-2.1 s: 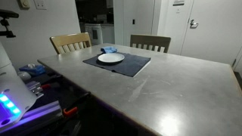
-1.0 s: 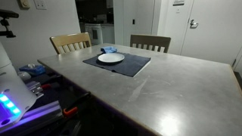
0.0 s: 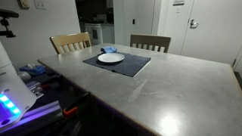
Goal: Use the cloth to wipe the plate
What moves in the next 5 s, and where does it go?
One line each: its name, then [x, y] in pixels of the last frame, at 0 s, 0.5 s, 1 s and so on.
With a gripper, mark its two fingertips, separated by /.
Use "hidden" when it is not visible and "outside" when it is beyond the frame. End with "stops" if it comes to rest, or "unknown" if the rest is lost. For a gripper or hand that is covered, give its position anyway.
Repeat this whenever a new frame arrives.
gripper: outside outside/[117, 2] [129, 3]/[116, 6] [124, 10]/[113, 13] [123, 14]/[113, 17] [121, 18]/[111, 19] [121, 24]/[111, 24] [118, 28]/[109, 28] [117, 35]/[109, 35] [117, 39]/[108, 39] [115, 43]/[107, 42]

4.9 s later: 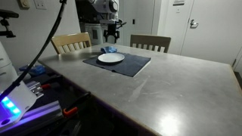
gripper: [115, 43]/[107, 42] [115, 44]/[106, 43] [113, 48]/[105, 47] [114, 50]/[106, 49] [113, 51]/[105, 50] [113, 52]/[106, 51] [111, 52]/[108, 52] [109, 52]/[108, 52] [108, 51]/[108, 51] [107, 50]/[106, 50] [110, 49]/[109, 49]

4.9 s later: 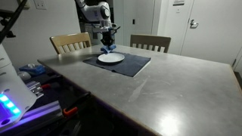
light blue cloth: [108, 49] [108, 47] [106, 49] [107, 51] [109, 52] [110, 54] [108, 56] [107, 57] [111, 57] [115, 56] [117, 56]
gripper: [109, 50]/[108, 50] [109, 48]/[108, 48] [108, 50]/[107, 50] [106, 55]/[105, 55] [109, 53]/[108, 53] [111, 55]/[110, 55] [109, 57]/[108, 57] [107, 59]/[106, 58] [111, 60]/[111, 60] [118, 60]/[117, 59] [118, 58]/[117, 58]

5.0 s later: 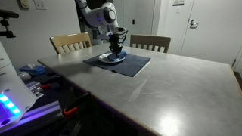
light blue cloth: [117, 56] [111, 56] [109, 56] [111, 57] [114, 58] [117, 57] [114, 55] [109, 56] [110, 57] [112, 58] [113, 57]
gripper: [118, 58]/[117, 58] [111, 56]/[110, 56] [108, 58]/[107, 58] [111, 60]/[110, 60] [115, 61]/[114, 61] [117, 60]/[117, 60] [114, 57]/[114, 57] [110, 58]/[109, 58] [110, 59]/[108, 59] [113, 62]/[112, 62] [118, 61]/[118, 61]

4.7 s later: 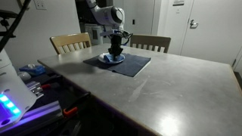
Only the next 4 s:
light blue cloth: [113, 58] [114, 57] [114, 56] [112, 55] [108, 53] [106, 48] [106, 46] [108, 50] [108, 50]
gripper: [115, 62]/[114, 62] [120, 60]/[119, 60] [117, 58]/[116, 58] [113, 57]/[112, 57] [109, 55]/[108, 55] [107, 49]/[106, 49] [107, 47]/[106, 47] [108, 52]/[108, 52] [110, 51]/[106, 51]

